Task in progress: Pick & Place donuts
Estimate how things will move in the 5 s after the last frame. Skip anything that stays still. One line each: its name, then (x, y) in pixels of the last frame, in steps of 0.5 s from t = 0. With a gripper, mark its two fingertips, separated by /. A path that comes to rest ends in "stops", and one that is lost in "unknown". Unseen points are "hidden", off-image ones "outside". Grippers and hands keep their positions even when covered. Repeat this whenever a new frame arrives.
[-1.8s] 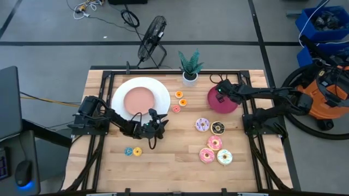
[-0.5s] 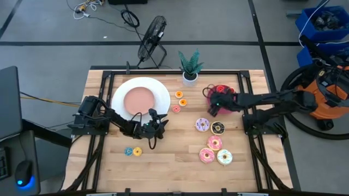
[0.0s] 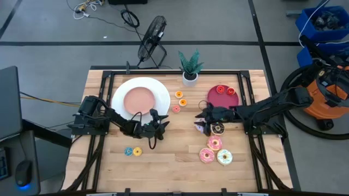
purple frosted donut: (202, 125) (202, 125) (202, 125) (202, 125) (202, 126) (201, 125) (190, 119) (188, 118) stops
robot's left gripper: (168, 116)/(169, 121) (171, 115)/(173, 121) (172, 115)/(173, 121) (173, 117)/(174, 123) (173, 117)/(174, 123) (173, 117)/(174, 123) (178, 117)/(179, 124) (180, 110)/(183, 119) (184, 112)/(186, 120) (186, 117)/(187, 121) (184, 119)/(184, 120)
robot's right gripper: (194, 123)/(195, 117) (197, 122)/(198, 115) (202, 124)/(205, 117) (203, 124)/(205, 120) (203, 126)/(207, 118) (201, 125)/(203, 120) (190, 116)/(191, 114) (188, 115)/(188, 114) (187, 116)/(188, 115) (187, 117)/(188, 115) (190, 121)/(193, 112)

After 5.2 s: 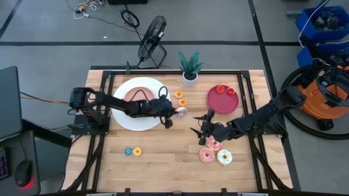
purple frosted donut: (181, 113) (146, 94) (140, 92) (137, 91) (137, 91) (137, 91) (138, 92) (140, 92) stops
robot's left gripper: (177, 111)/(178, 112) (146, 94)/(147, 94) (139, 92)/(140, 92) (137, 90)/(137, 90) (136, 90)/(136, 91) (135, 91)/(136, 92) (134, 90)/(137, 92) (136, 88)/(141, 92) (129, 88)/(134, 91) (132, 90)/(135, 92) (145, 109)/(145, 110)
robot's right gripper: (190, 128)/(193, 118) (188, 132)/(193, 123) (188, 132)/(192, 123) (188, 132)/(192, 123) (188, 132)/(192, 123) (187, 132)/(191, 123) (187, 132)/(191, 123) (188, 130)/(193, 121) (191, 127)/(196, 118) (191, 129)/(195, 120) (182, 125)/(184, 116)

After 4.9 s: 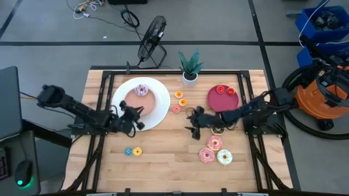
robot's right gripper: (185, 128)/(186, 119) (175, 115)/(176, 106) (175, 113)/(176, 105) (175, 114)/(175, 106) (175, 115)/(176, 106) (174, 118)/(174, 108) (177, 115)/(178, 105) (177, 115)/(177, 108) (178, 114)/(178, 108) (207, 100)/(210, 96) (214, 91)/(218, 88)

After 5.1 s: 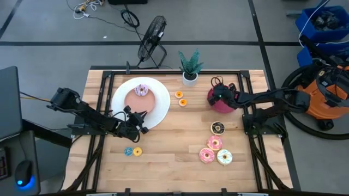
chocolate frosted donut: (218, 128) (218, 128) (218, 128) (218, 128) (218, 128) (217, 128) (213, 127) (200, 130) (200, 130) (196, 132) (188, 132)
robot's left gripper: (147, 111)/(148, 112) (147, 111)/(148, 112) (147, 111)/(148, 112) (147, 110)/(147, 111) (147, 110)/(148, 111) (147, 111)/(148, 112) (147, 111)/(148, 112) (149, 112)/(150, 113) (151, 114)/(152, 115) (153, 114)/(153, 114) (163, 122)/(163, 123)
robot's right gripper: (213, 91)/(217, 89) (209, 92)/(216, 88) (207, 92)/(214, 87) (200, 125)/(201, 117) (208, 135)/(209, 128) (220, 130)/(226, 124) (215, 129)/(221, 124) (203, 127)/(203, 126) (201, 132)/(203, 120) (199, 138)/(198, 126) (192, 136)/(191, 131)

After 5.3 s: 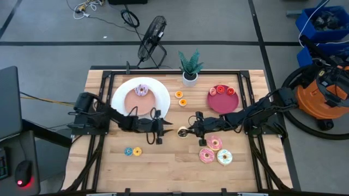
chocolate frosted donut: (183, 132) (183, 130) (184, 131) (178, 127) (151, 108) (133, 95) (130, 94) stops
robot's left gripper: (173, 124)/(173, 130) (176, 122)/(177, 134) (183, 127)/(182, 137) (181, 131)/(180, 133) (155, 110)/(156, 111) (129, 100)/(130, 101) (129, 97)/(130, 97) (129, 94)/(131, 95) (128, 94)/(133, 96) (123, 92)/(129, 95) (124, 93)/(126, 94)
robot's right gripper: (187, 132)/(187, 130) (186, 129)/(186, 127) (186, 129)/(186, 127) (185, 130)/(185, 126) (184, 132)/(184, 122) (185, 134)/(184, 125) stops

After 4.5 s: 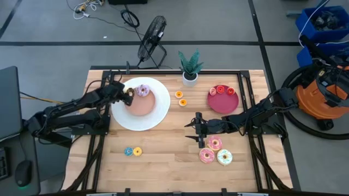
small orange donut: (183, 102) (183, 102) (183, 102) (183, 102) (183, 102) (183, 102) (183, 102) (183, 102) hidden (171, 129) (170, 131)
robot's left gripper: (123, 92)/(129, 95) (124, 93)/(126, 94) (129, 92)/(130, 92) (127, 92)/(128, 93) (126, 90)/(130, 92) (135, 91)/(139, 95) (145, 107)/(148, 111) (147, 110)/(150, 113) (149, 112)/(151, 115) (165, 123)/(165, 129) (171, 126)/(172, 133)
robot's right gripper: (185, 137)/(185, 127) (185, 137)/(185, 127) (186, 137)/(185, 127) (186, 137)/(185, 127) (186, 137)/(185, 127) (186, 136)/(185, 126) (185, 116)/(187, 108) (182, 107)/(184, 101) (175, 116)/(175, 116) (172, 133)/(172, 132) (172, 134)/(172, 133)

